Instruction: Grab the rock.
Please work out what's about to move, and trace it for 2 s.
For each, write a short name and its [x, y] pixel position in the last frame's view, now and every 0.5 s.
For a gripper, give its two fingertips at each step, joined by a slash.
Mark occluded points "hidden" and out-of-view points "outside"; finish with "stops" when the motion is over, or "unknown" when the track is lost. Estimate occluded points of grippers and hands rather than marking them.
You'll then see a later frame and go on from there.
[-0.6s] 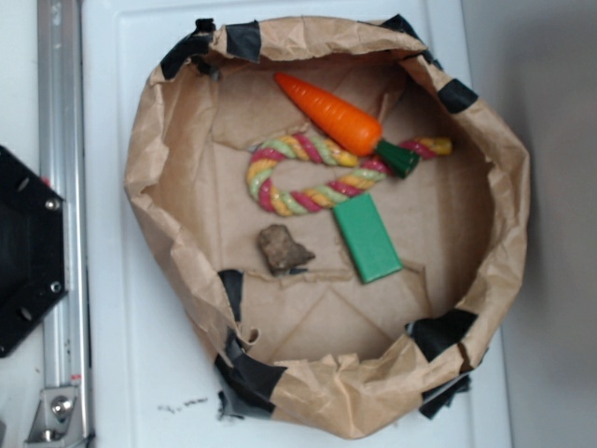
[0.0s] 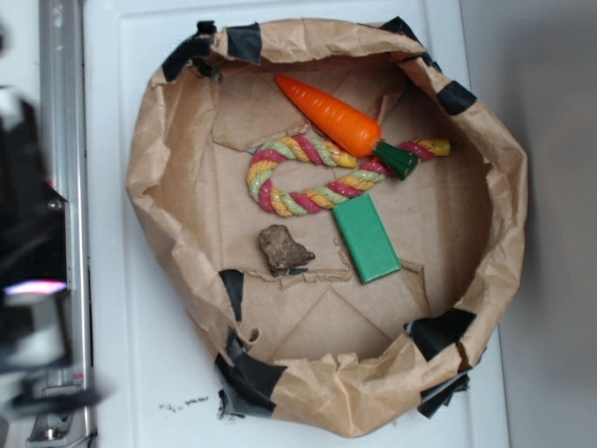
black robot gripper: outside [203, 221]/[261, 196] [239, 227]/[296, 226] [246, 241]/[304, 265] [256, 244]/[312, 266]

